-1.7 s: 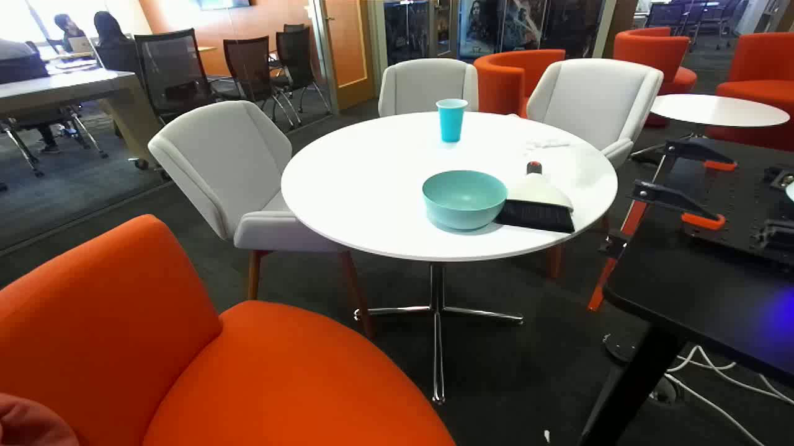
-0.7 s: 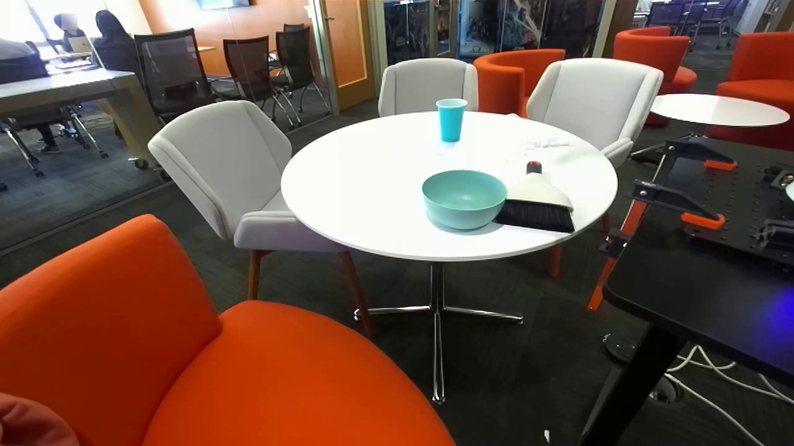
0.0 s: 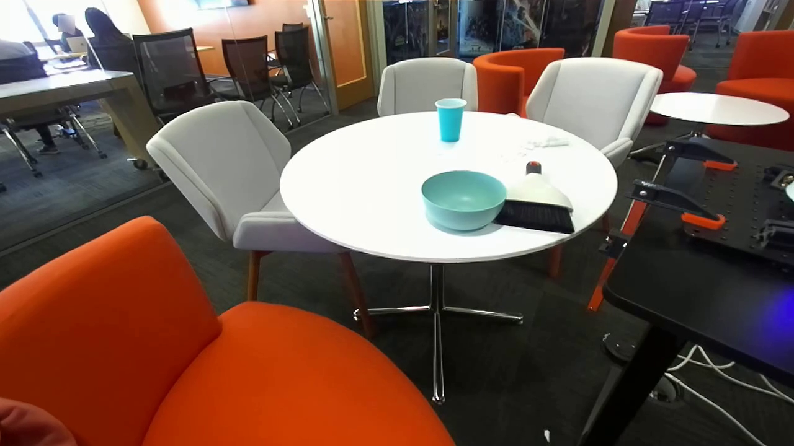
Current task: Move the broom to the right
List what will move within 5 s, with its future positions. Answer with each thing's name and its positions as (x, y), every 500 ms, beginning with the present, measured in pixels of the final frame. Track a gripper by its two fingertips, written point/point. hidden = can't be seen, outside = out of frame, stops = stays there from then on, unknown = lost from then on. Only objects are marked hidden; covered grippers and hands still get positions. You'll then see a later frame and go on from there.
gripper: outside outside (549, 52)/(510, 50) (568, 92)/(528, 91) (566, 100)/(526, 98) (564, 126)/(525, 124) (560, 149)/(522, 149) (555, 169)/(518, 170) (552, 182)/(518, 184) (539, 186)/(524, 186) (533, 180)/(533, 180)

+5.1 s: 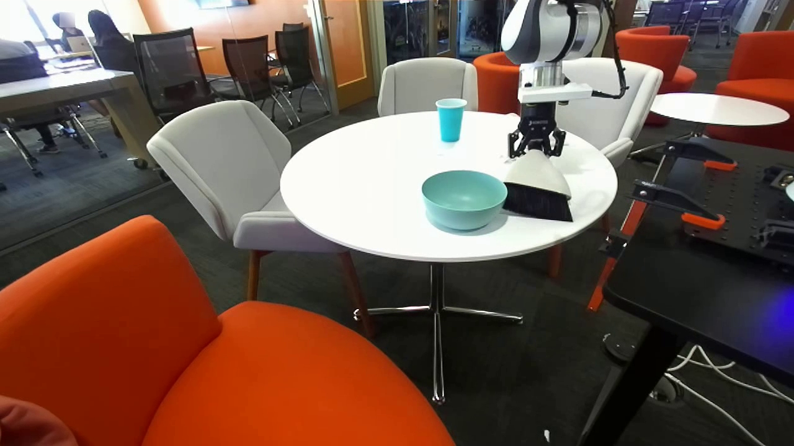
white hand broom with black bristles: (537, 183) (552, 150) (546, 129) (538, 117) (532, 118) (519, 108) (508, 105) (500, 110) (497, 119) (498, 126) (499, 128)
gripper: (534, 171)/(534, 171) (549, 138)/(549, 138) (551, 116)/(551, 116) (548, 108)/(548, 108) (545, 108)/(545, 108) (540, 98)/(540, 98) (534, 101)/(534, 101) (524, 109)/(524, 109) (518, 122)/(516, 121) (527, 116)/(518, 111) (535, 92)/(520, 86)

